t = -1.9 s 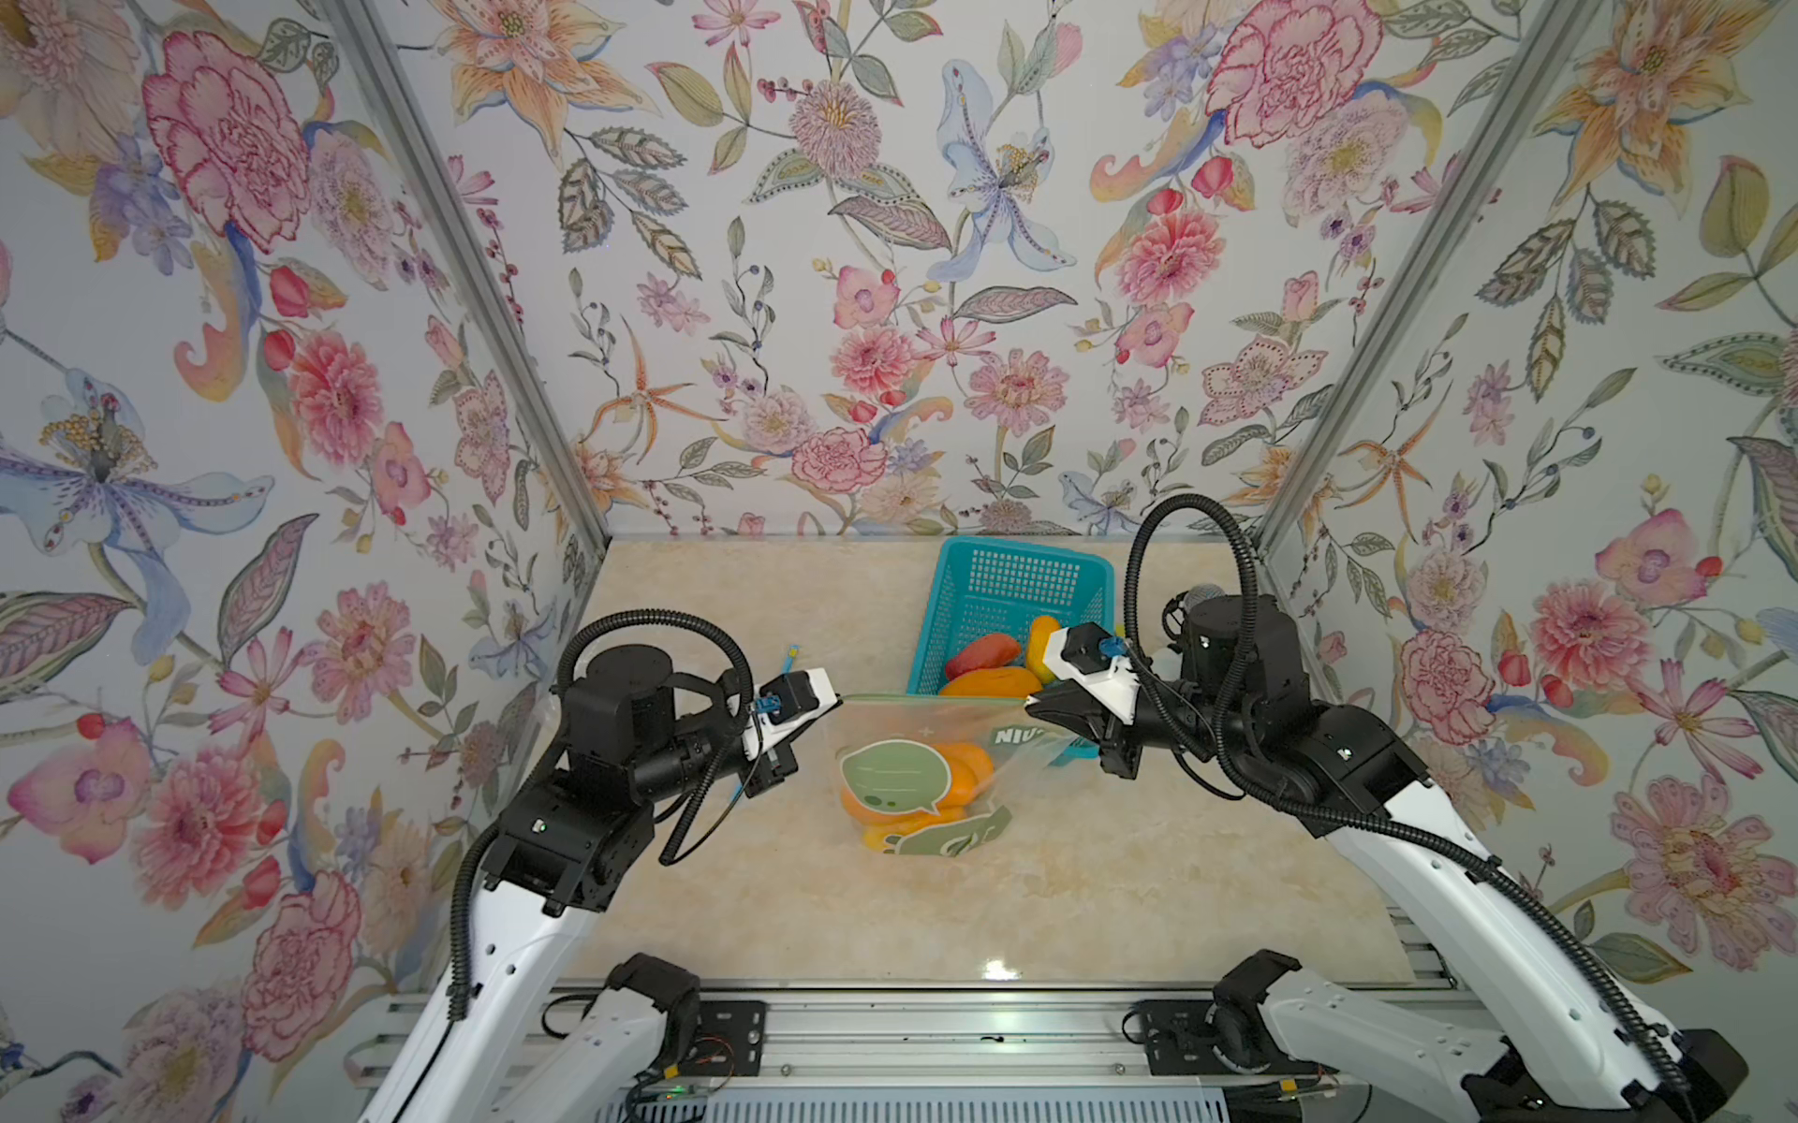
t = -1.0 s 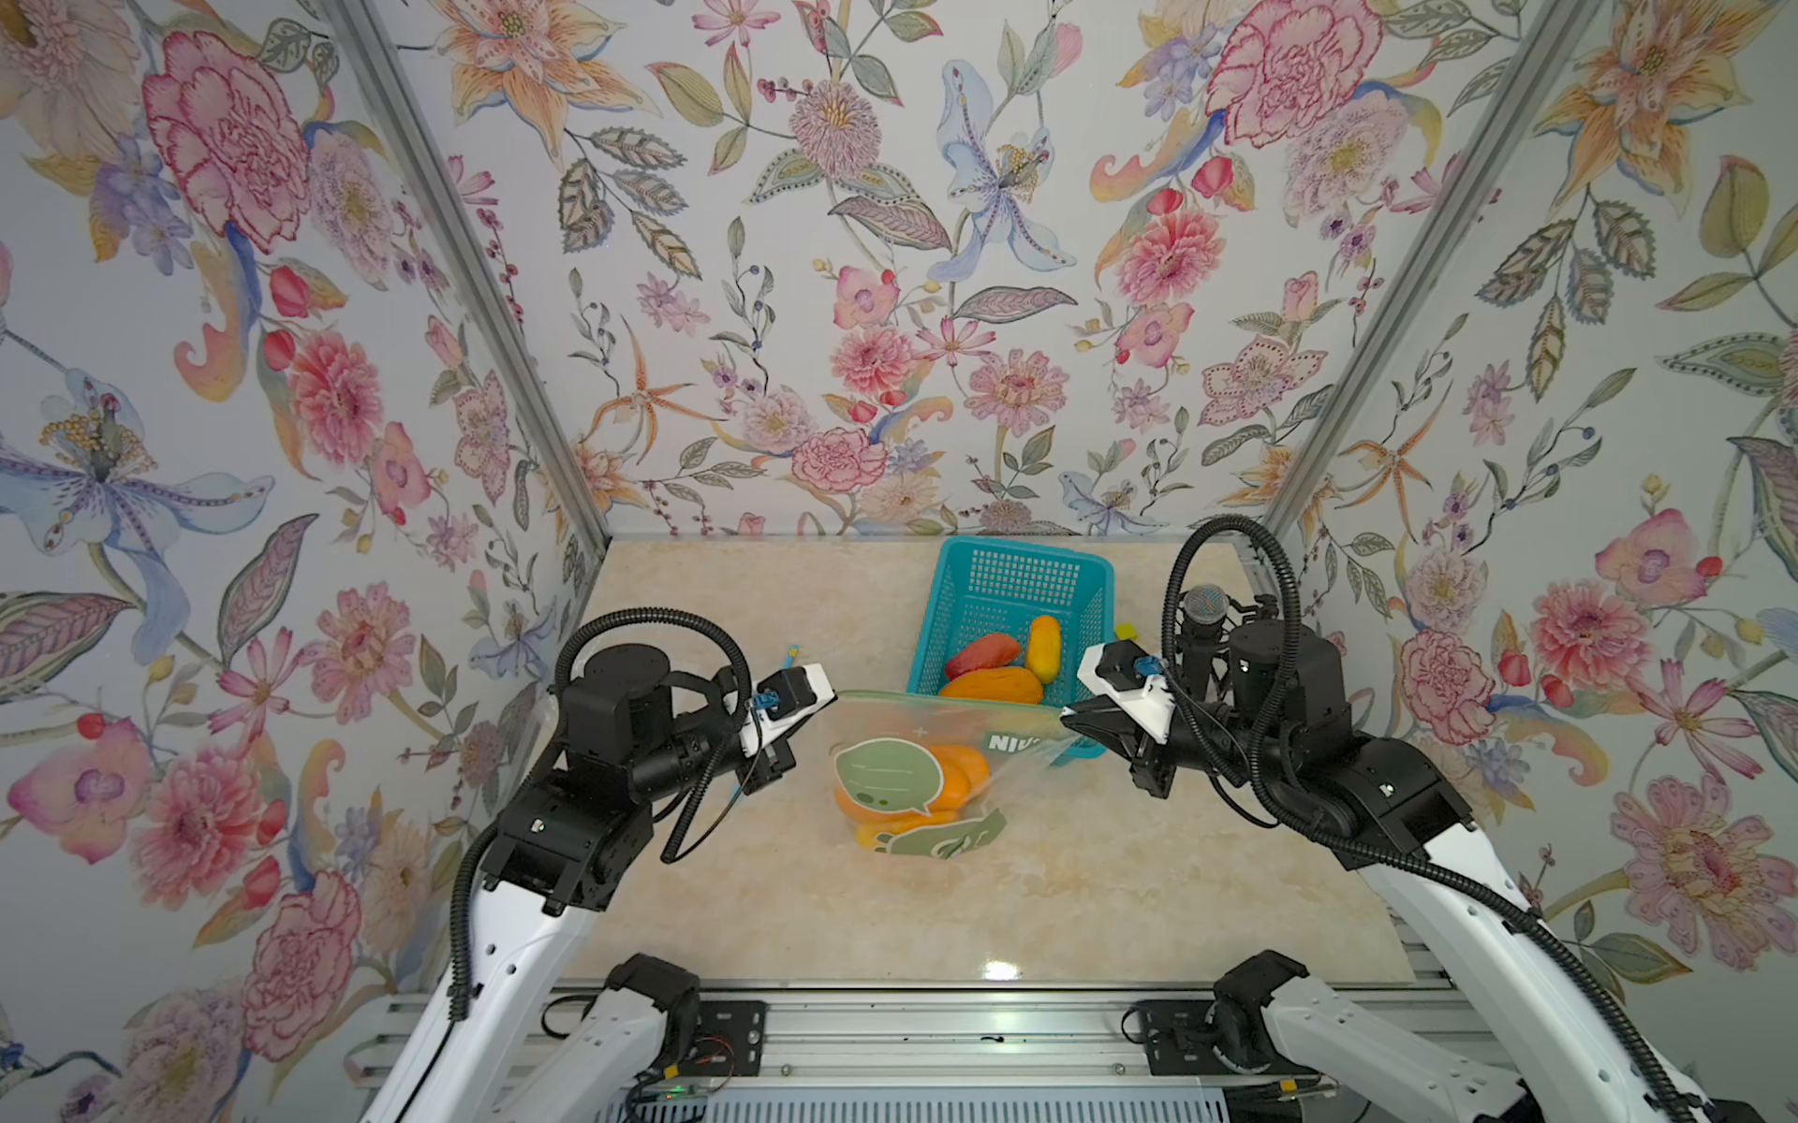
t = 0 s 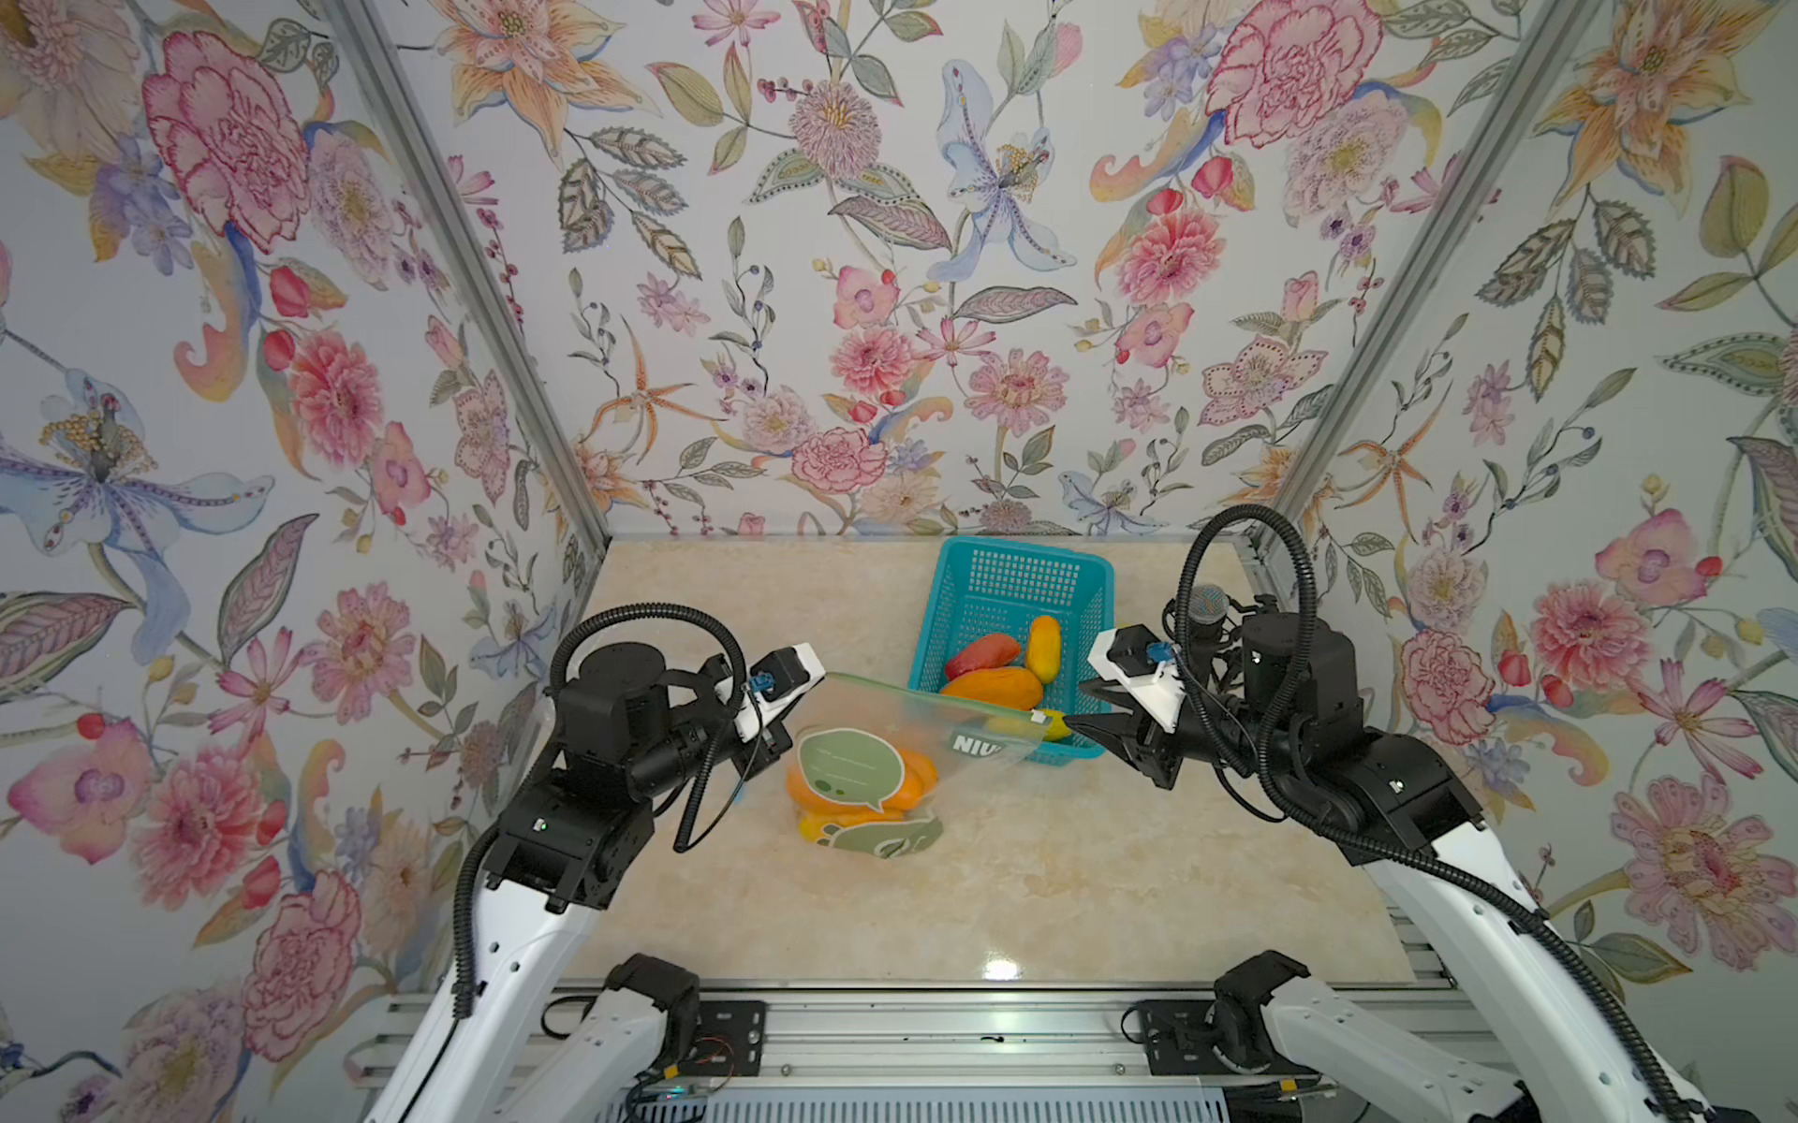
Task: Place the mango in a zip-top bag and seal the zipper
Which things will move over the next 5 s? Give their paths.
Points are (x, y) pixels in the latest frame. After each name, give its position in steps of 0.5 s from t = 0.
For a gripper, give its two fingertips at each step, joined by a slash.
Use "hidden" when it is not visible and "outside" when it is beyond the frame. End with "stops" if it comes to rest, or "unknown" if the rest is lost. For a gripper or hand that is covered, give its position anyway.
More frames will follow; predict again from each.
green-printed zip bag with orange fruit: (899, 761) (874, 744) (881, 753) (834, 654) (811, 570) (879, 578) stops
robot's left gripper: (818, 675)/(819, 677) (813, 662)/(814, 664) (810, 663)/(811, 665) (717, 615)/(766, 647) (672, 613)/(730, 634) (680, 615)/(733, 629) (693, 634)/(748, 644) (718, 678)/(760, 686) (739, 733)/(773, 742) stops
robot's right gripper: (1066, 717)/(1079, 688) (956, 727)/(968, 676) (895, 691)/(896, 689) (822, 583)/(823, 581) (802, 470)/(803, 470) (935, 507)/(936, 508) (954, 482)/(982, 491) (950, 538)/(979, 532) (972, 672)/(998, 656) stops

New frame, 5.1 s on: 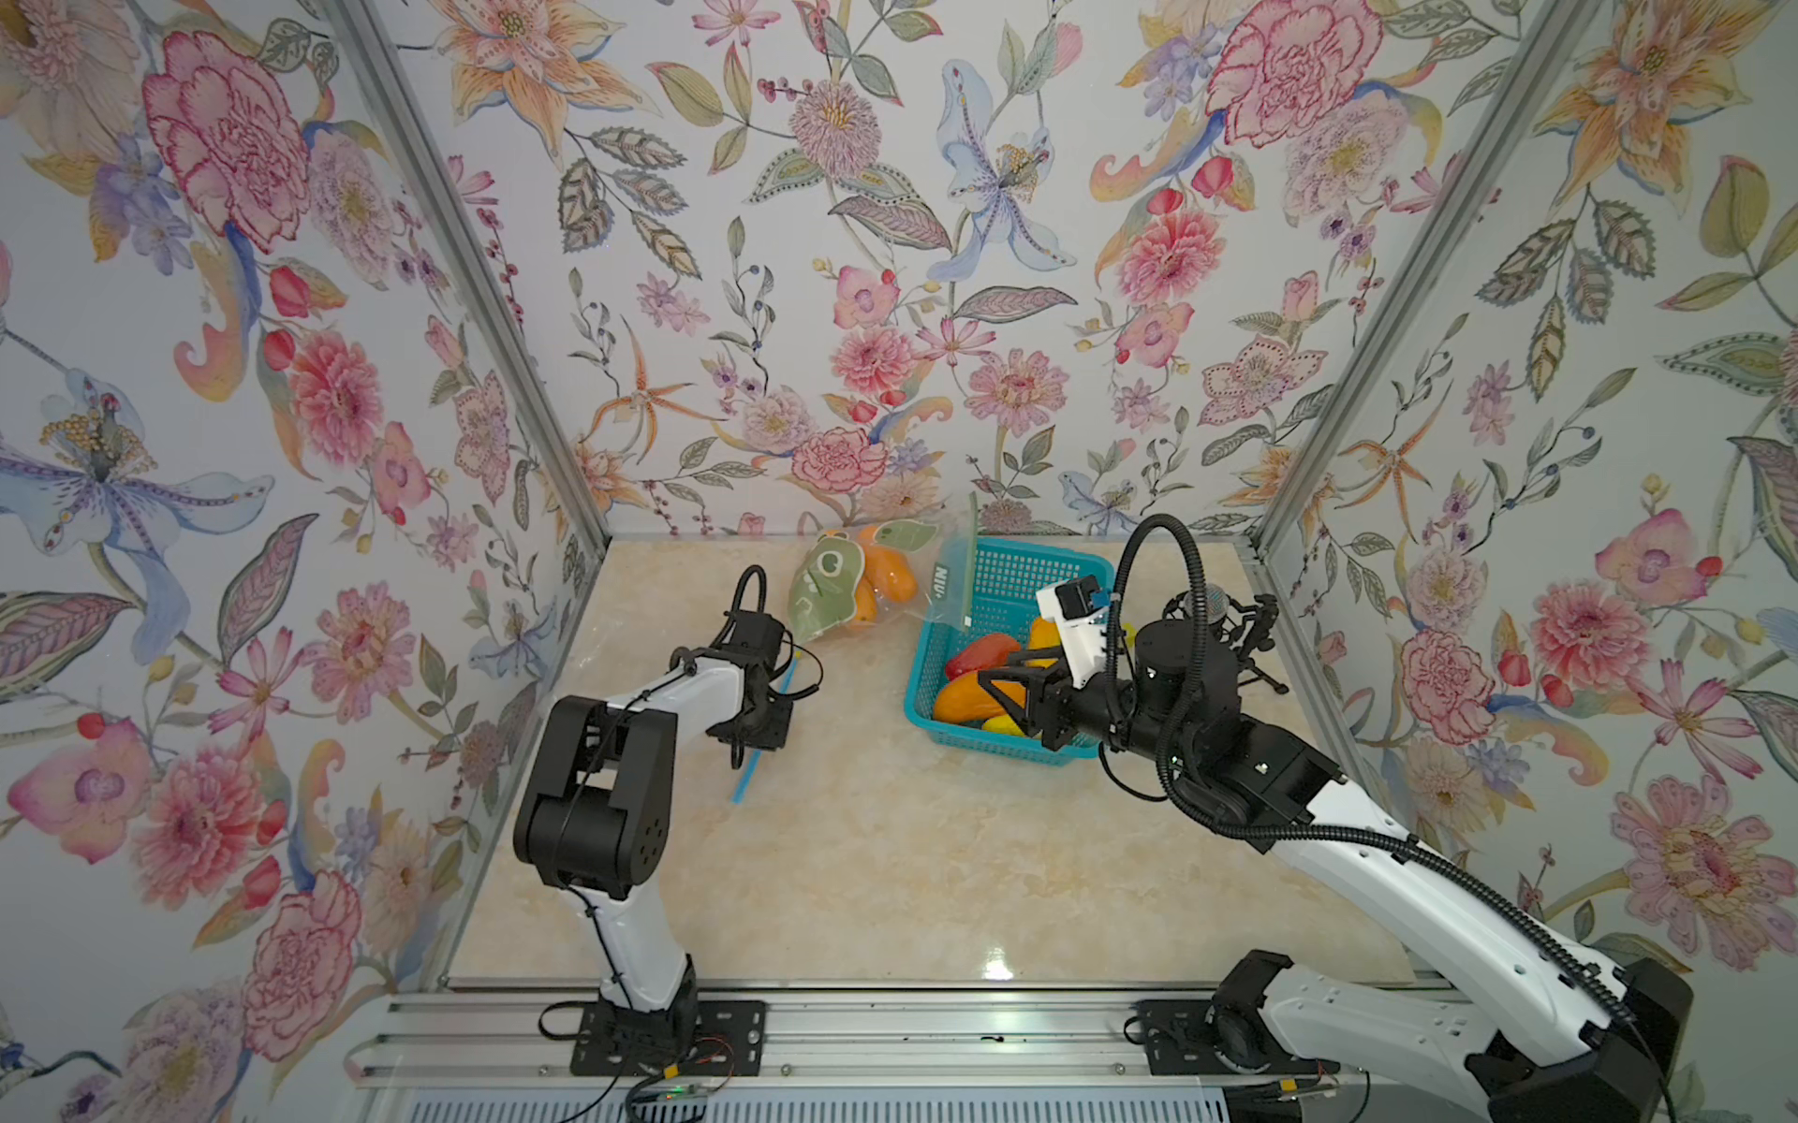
clear bag with blue zipper: (705, 716) (705, 716) (705, 716) (705, 716) (705, 716) (703, 717) (706, 715) (725, 713) (740, 725) (751, 730) (757, 730)
robot's left gripper: (748, 733)/(770, 737) (762, 732)/(763, 732) (765, 703)/(766, 703) (755, 703)/(785, 705) (760, 672)/(787, 674) (771, 679)/(773, 679) (770, 674)/(771, 674) (781, 617)/(783, 617) (803, 656)/(805, 656) stops
robot's right gripper: (981, 675)/(1006, 660) (981, 678)/(1006, 664) (943, 722)/(965, 707) (942, 734)/(966, 720) (948, 734)/(972, 721) (953, 730)/(977, 716) (950, 733)/(973, 719) (874, 728)/(898, 717) (809, 673)/(833, 668) stops

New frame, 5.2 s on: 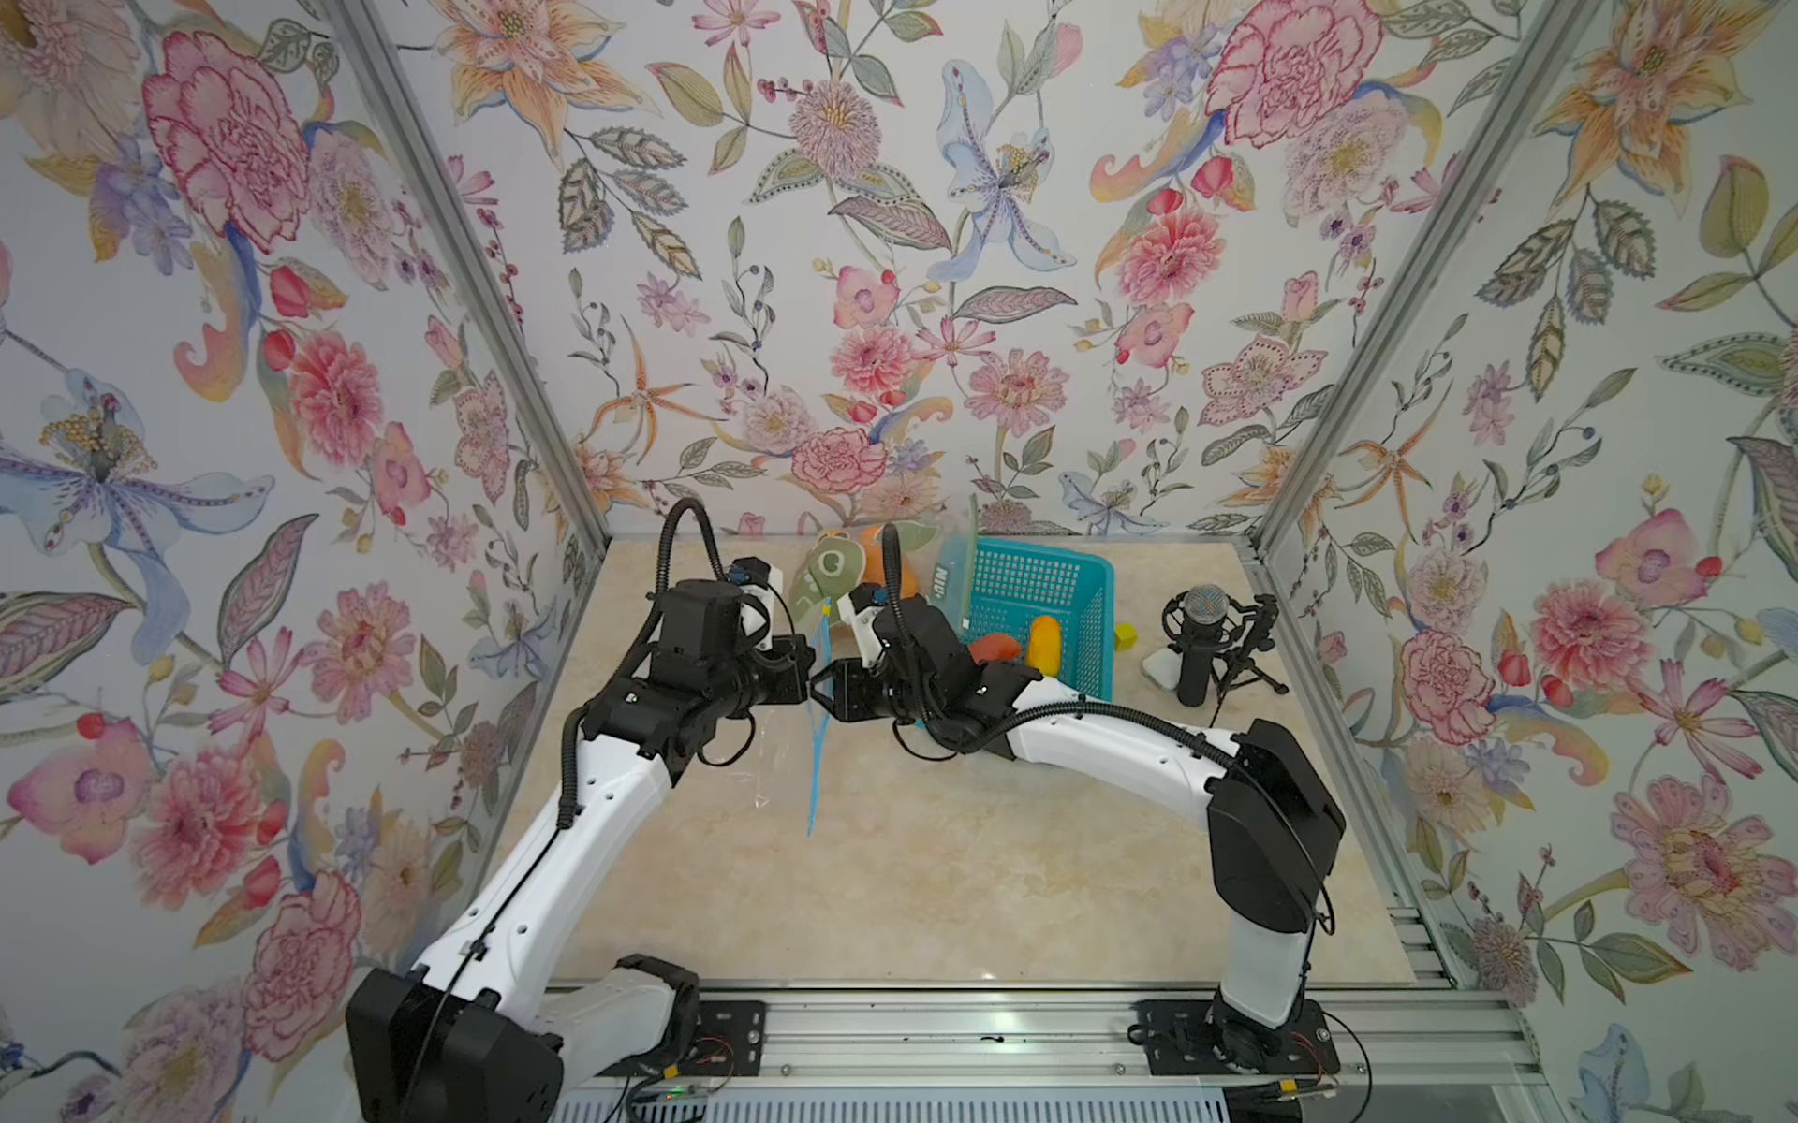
robot's left gripper: (814, 655)/(815, 655) (809, 662)/(813, 662) (818, 687)/(846, 689) (791, 696)/(830, 696) (781, 669)/(823, 667) (780, 685)/(818, 684) (804, 740)/(817, 740) (770, 696)/(772, 697) (782, 702)/(784, 703) (786, 730)/(787, 731) (788, 731)/(790, 732)
robot's right gripper: (808, 686)/(824, 685) (850, 704)/(851, 704) (827, 695)/(828, 695) (817, 693)/(818, 693) (805, 706)/(806, 706) (814, 697)/(815, 696) (834, 675)/(835, 675) (870, 694)/(872, 694) (855, 720)/(872, 721) (863, 740)/(888, 739) (830, 726)/(831, 726)

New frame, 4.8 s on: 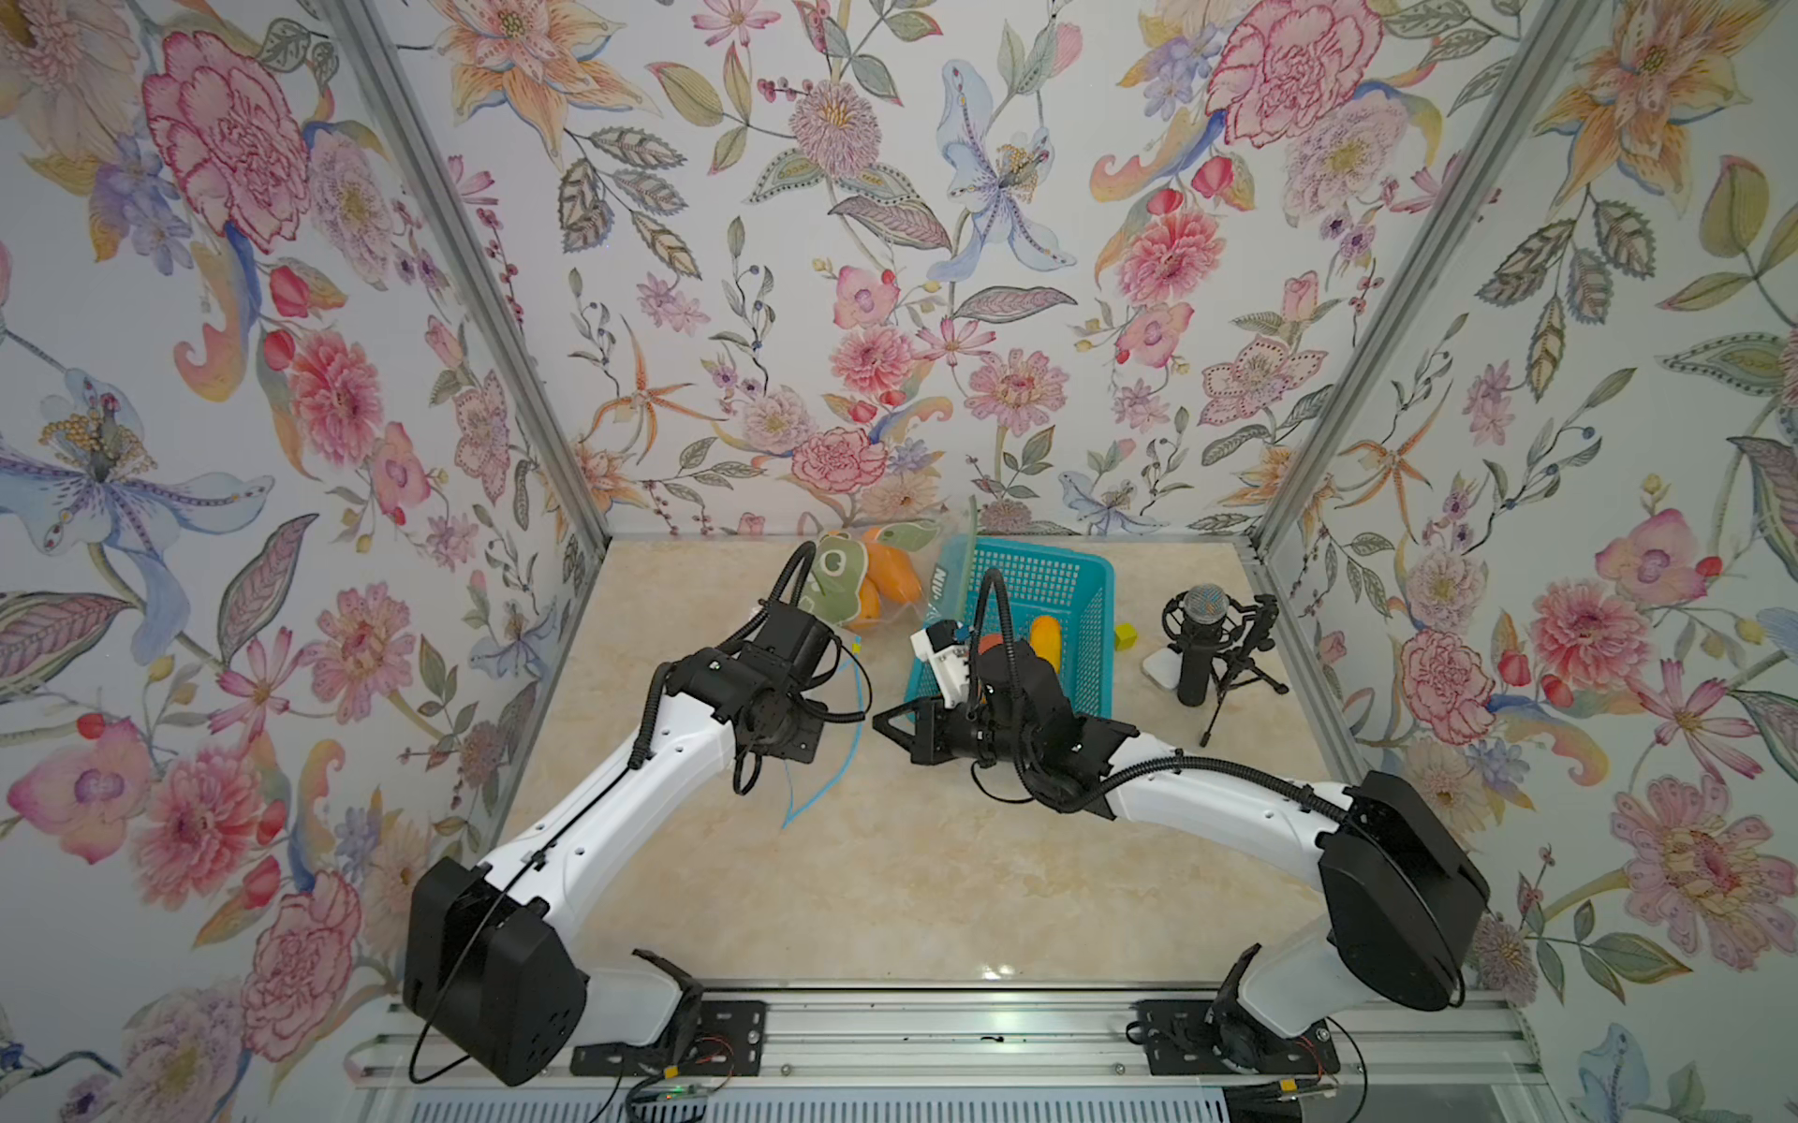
yellow mango: (1045, 649) (1045, 649) (1045, 649) (1045, 649) (1045, 649) hidden hidden (955, 668) (879, 758) (835, 735) (786, 759)
robot's right gripper: (875, 723)/(876, 723) (837, 723)/(838, 723) (833, 726)/(846, 725) (923, 674)/(946, 677) (1019, 653)/(1063, 656) (1024, 660)/(1063, 663) (1032, 666)/(1056, 668) (976, 663)/(999, 661) (888, 785)/(905, 781) (838, 747)/(859, 752) (837, 710)/(858, 720)

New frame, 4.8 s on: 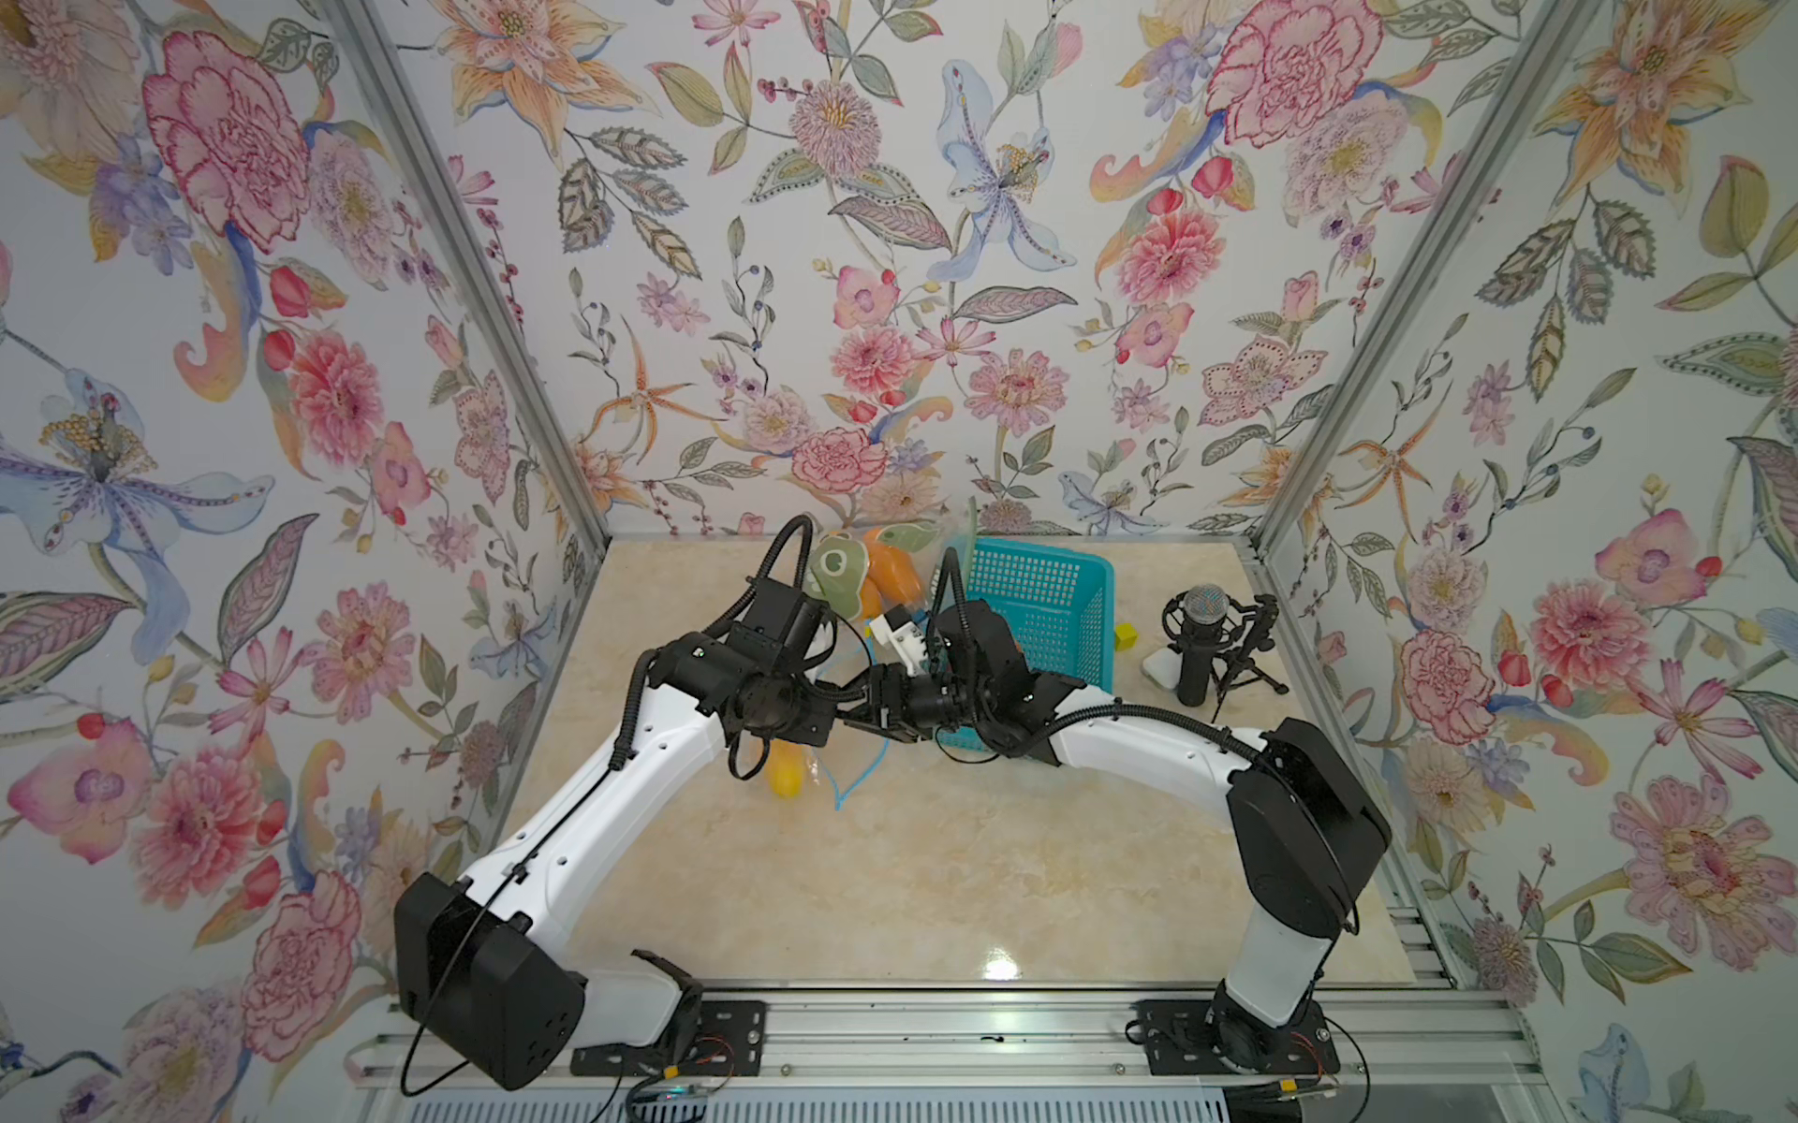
red mango: hidden (980, 657) (980, 657) (980, 659) (967, 649) (964, 643) (965, 638) (966, 633) (983, 615) (924, 730) (860, 736)
robot's right gripper: (823, 709)/(843, 721) (923, 676)/(949, 681) (1005, 663)/(1044, 659) (1009, 669)/(1047, 657) (978, 672)/(1012, 652) (972, 662)/(1021, 643) (943, 637)/(995, 630) (958, 652)/(988, 650) (978, 634)/(1003, 631) (925, 750)/(945, 740) (853, 747)/(874, 745)

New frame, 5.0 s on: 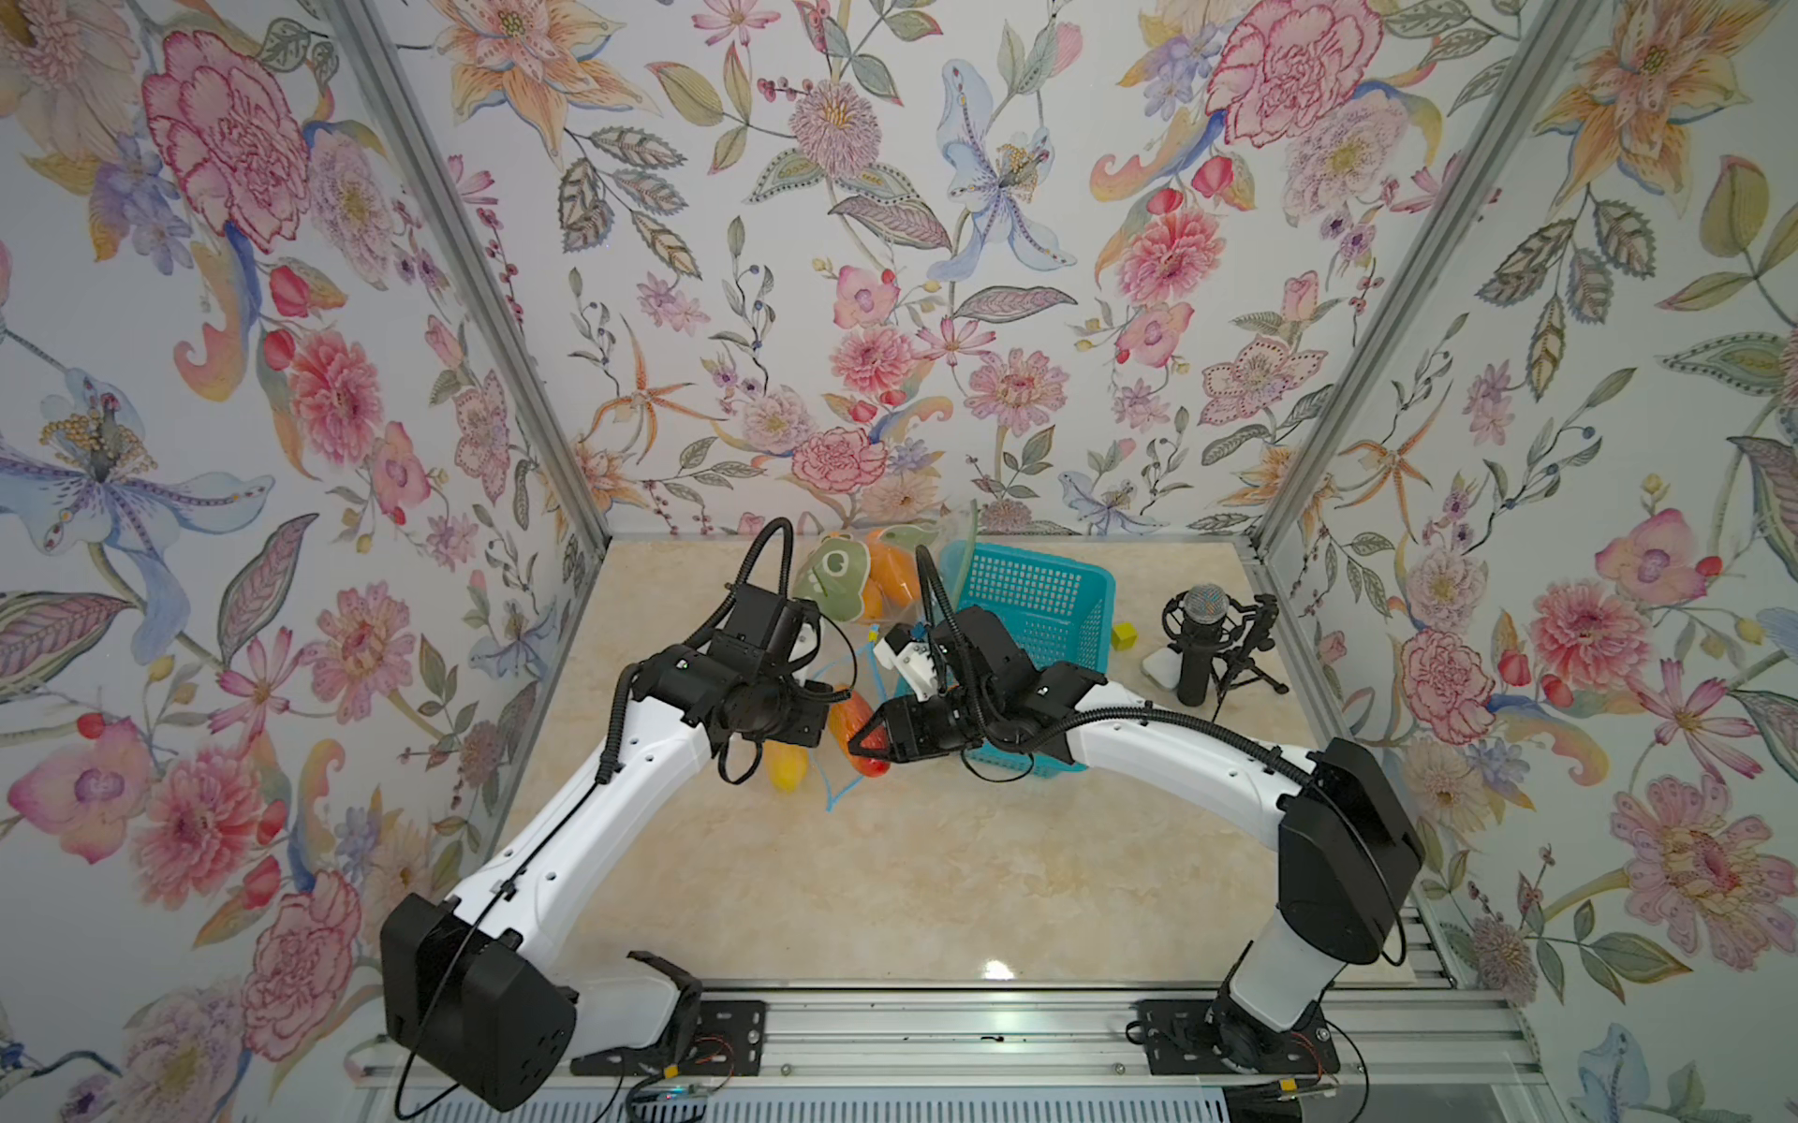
yellow mango: (787, 758) (778, 758) (774, 758) (773, 758) (773, 758) (773, 758) (773, 758) (775, 751) (777, 746) (758, 742) (745, 743)
red mango: (860, 736) (815, 738) (811, 740) (809, 741) (809, 741) (809, 741) (809, 741) (814, 736) (813, 732) (795, 733) (784, 737)
large orange mango: hidden (972, 707) (972, 707) (972, 707) (972, 704) (967, 697) (972, 671) (930, 673) (878, 691) (842, 726) (832, 748)
robot's left gripper: (810, 714)/(811, 714) (807, 711)/(808, 711) (801, 709)/(803, 709) (801, 709)/(803, 709) (801, 710)/(803, 711) (801, 712)/(802, 712) (801, 707)/(802, 707) (806, 692)/(808, 693) (811, 685)/(812, 685) stops
robot's right gripper: (853, 747)/(874, 745) (820, 703)/(851, 705) (950, 665)/(993, 672) (987, 692)/(1037, 713) (973, 692)/(1017, 720) (958, 675)/(992, 701) (980, 633)/(1010, 654) (937, 637)/(972, 641) (868, 667)/(906, 659) (842, 662)/(895, 649) (970, 607)/(1025, 603)

